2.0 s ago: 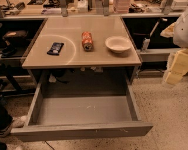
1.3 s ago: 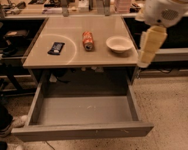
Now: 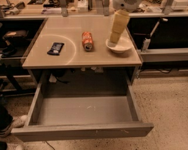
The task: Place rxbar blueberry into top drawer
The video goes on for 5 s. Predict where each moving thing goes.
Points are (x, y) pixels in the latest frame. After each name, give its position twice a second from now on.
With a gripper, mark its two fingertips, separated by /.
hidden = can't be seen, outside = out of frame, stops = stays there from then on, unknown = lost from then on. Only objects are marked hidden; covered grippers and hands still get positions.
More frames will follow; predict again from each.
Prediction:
robot gripper with yellow fingers: (111, 45)/(113, 5) (99, 38)/(99, 2) (92, 37)/(95, 2) (81, 36)/(84, 3) (74, 37)/(76, 6) (70, 39)/(72, 9) (65, 42)/(66, 13) (58, 46)/(59, 18) (52, 49)/(54, 23) (52, 49)/(55, 23) (51, 51)/(55, 26)

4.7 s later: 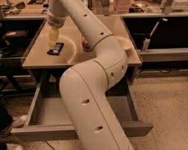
robot gripper with yellow fingers: (51, 49)/(55, 24) (51, 52)/(55, 27) (50, 55)/(54, 31) (51, 57)/(55, 34) (52, 58)/(56, 35) (54, 58)/(58, 37) (54, 58)/(58, 40) (53, 56)/(57, 46) stops

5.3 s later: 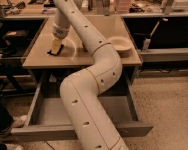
dark blue rxbar blueberry: (56, 49) (55, 48) (56, 45) (57, 37) (57, 35) (62, 33) (65, 32) (66, 38) (66, 45) (67, 65) (68, 72)
robot gripper with yellow fingers: (54, 54)/(56, 47) (53, 53)/(56, 46) (53, 49)/(56, 43) (54, 42)/(56, 36) (53, 40)/(56, 34) (58, 37)/(60, 31) (61, 36)/(62, 30) (61, 42)/(63, 35) (61, 49)/(63, 43) (62, 69)/(64, 63) (63, 76)/(64, 70)

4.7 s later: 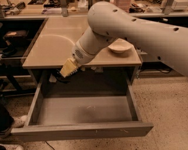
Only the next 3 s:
dark blue rxbar blueberry: (68, 72) (68, 76) (69, 90) (68, 98) (68, 104) (67, 108) (67, 108)
robot gripper with yellow fingers: (63, 76)/(64, 70) (63, 80)/(64, 74) (63, 93)/(64, 88) (63, 101)/(64, 96) (62, 107)/(63, 102) (62, 111)/(63, 105) (62, 111)/(63, 105)

